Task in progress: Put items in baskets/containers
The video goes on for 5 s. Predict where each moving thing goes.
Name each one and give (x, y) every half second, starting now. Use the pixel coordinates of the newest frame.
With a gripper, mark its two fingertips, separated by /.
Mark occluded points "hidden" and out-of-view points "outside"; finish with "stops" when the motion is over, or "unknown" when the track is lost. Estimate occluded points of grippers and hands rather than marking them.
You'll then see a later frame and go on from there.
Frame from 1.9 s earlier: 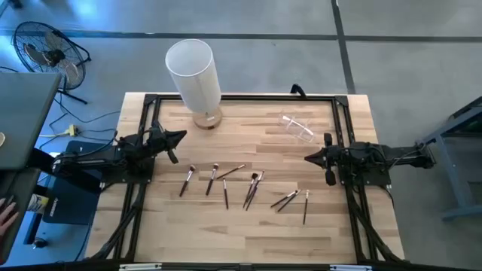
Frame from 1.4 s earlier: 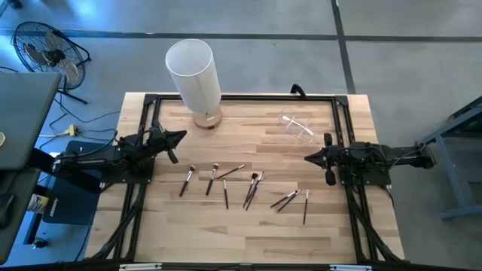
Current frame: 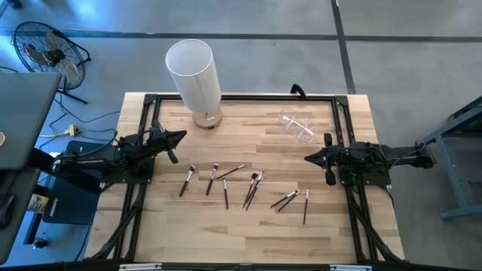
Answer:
makeup brush with round bristles: (187, 181) (187, 181) (187, 181) (187, 181) (187, 181) (187, 181) (187, 181) (186, 181) (187, 182) (197, 177) (221, 161)
robot's left gripper: (187, 132)/(187, 132) (189, 139)/(189, 139) (194, 127)/(194, 127) (181, 141)/(181, 142) (182, 154)/(186, 158) (187, 162)/(191, 167) (188, 164)/(192, 168) (187, 166)/(191, 169) (189, 168)/(189, 168) (206, 159)/(206, 159) (231, 139)/(231, 139)

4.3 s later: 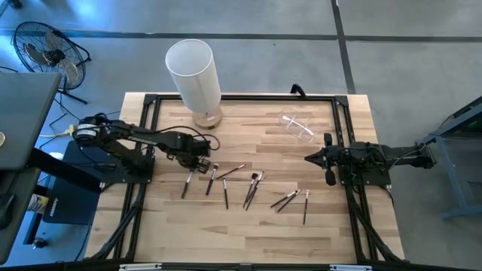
makeup brush with round bristles: (188, 183) (211, 167) (235, 151) (253, 139) (257, 140) (257, 144) (258, 143) (274, 131) (303, 120) (310, 121) (310, 125)
robot's left gripper: (195, 166)/(195, 166) (222, 145)/(222, 145) (244, 133)/(244, 133) (258, 128)/(258, 128) (262, 126)/(262, 126) (263, 131)/(263, 131) (263, 130)/(263, 131) (252, 116)/(255, 124) (232, 139)/(234, 143) stops
robot's right gripper: (305, 159)/(305, 159) (306, 149)/(306, 149) (305, 158)/(305, 158) (300, 147)/(300, 147) (266, 141)/(267, 135) (251, 142)/(252, 134) (251, 139)/(252, 138) (265, 127)/(265, 126) (300, 111)/(300, 110) (308, 112)/(308, 111) (307, 113)/(312, 110)

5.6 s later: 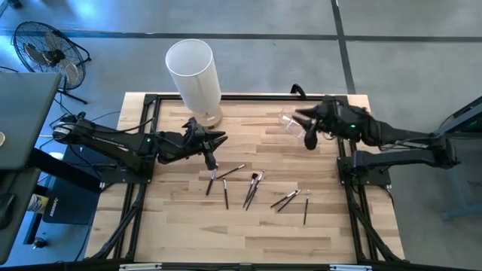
robot's left gripper: (226, 133)/(228, 137) (224, 136)/(226, 139) (215, 138)/(216, 142) (213, 142)/(214, 147) (213, 143)/(214, 147) (213, 143)/(214, 147) (213, 143)/(214, 147) (213, 143)/(214, 147) (213, 137)/(215, 141) (211, 126)/(213, 130) (209, 122)/(212, 126)
robot's right gripper: (291, 119)/(293, 114) (283, 150)/(284, 150) (299, 178)/(299, 178) (308, 190)/(312, 190) (308, 190)/(313, 190) (307, 187)/(309, 187) (307, 187)/(307, 187) (306, 174)/(306, 174) (304, 155)/(304, 155) (310, 131)/(310, 131) (313, 105)/(313, 105)

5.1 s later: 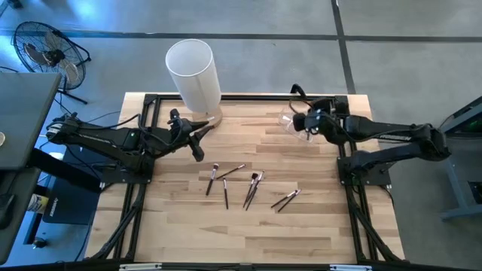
makeup brush with flat bristles: (212, 180) (212, 180) (212, 180) (212, 180) (212, 180) (212, 180) (212, 180) (212, 179) (212, 176) (213, 166) (229, 156)
robot's left gripper: (209, 122)/(212, 125) (209, 122)/(211, 125) (209, 122)/(211, 125) (211, 127)/(213, 131) (209, 136)/(214, 144) (213, 147)/(219, 151) (210, 162)/(217, 165) (211, 164)/(218, 168) (211, 167)/(213, 167) (215, 150)/(215, 150) (229, 138)/(229, 138)
robot's right gripper: (309, 102)/(309, 102) (301, 105)/(301, 105) (297, 104)/(302, 101) (290, 119)/(293, 117) (292, 163)/(293, 163) (298, 177)/(298, 177) (298, 176)/(298, 176) (298, 176)/(298, 176) (297, 172)/(297, 172) (293, 166)/(294, 165) (272, 152)/(273, 148)

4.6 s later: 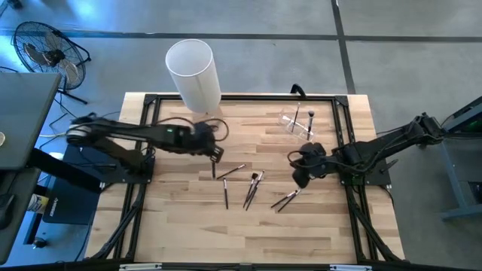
makeup brush with flat bristles: (213, 162) (233, 154) (240, 150) (241, 150) (243, 143) (264, 132) (298, 123) (311, 122) (310, 125) hidden (310, 127)
robot's left gripper: (214, 145)/(215, 145) (235, 138)/(235, 138) (241, 135)/(241, 136) (243, 140)/(243, 140) (242, 139)/(243, 141) (230, 120)/(234, 130) (219, 117)/(223, 126) (216, 107)/(221, 114) (216, 105)/(221, 113) (217, 111)/(222, 119) (219, 121)/(223, 130)
robot's right gripper: (290, 164)/(291, 163) (269, 150)/(270, 147) (247, 157)/(247, 149) (238, 150)/(239, 143) (239, 144)/(239, 142) (257, 127)/(259, 126) (298, 110)/(300, 110) (307, 116)/(309, 115) (305, 123)/(310, 121) (299, 110)/(305, 106) (284, 139)/(285, 138)

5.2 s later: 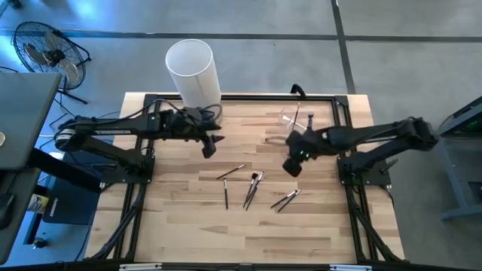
slim makeup brush with small tip: (231, 172) (231, 172) (231, 172) (231, 172) (231, 172) (231, 172) (231, 172) (236, 164) (250, 151) (262, 144) (267, 142)
robot's left gripper: (221, 129)/(225, 137) (229, 147)/(231, 155) (239, 152)/(241, 160) (240, 159)/(244, 166) (244, 157)/(248, 164) (243, 162)/(247, 170) (243, 163)/(245, 167) (246, 163)/(246, 163) (256, 138)/(256, 138) (267, 133)/(267, 133) (270, 130)/(270, 130)
robot's right gripper: (289, 157)/(289, 157) (308, 172)/(308, 172) (304, 172)/(305, 172) (305, 172)/(305, 172) (305, 173)/(305, 172) (305, 173)/(305, 173) (304, 174)/(304, 174) (303, 171)/(304, 171) (289, 159)/(292, 156) (265, 149)/(267, 141) (263, 140)/(264, 136)

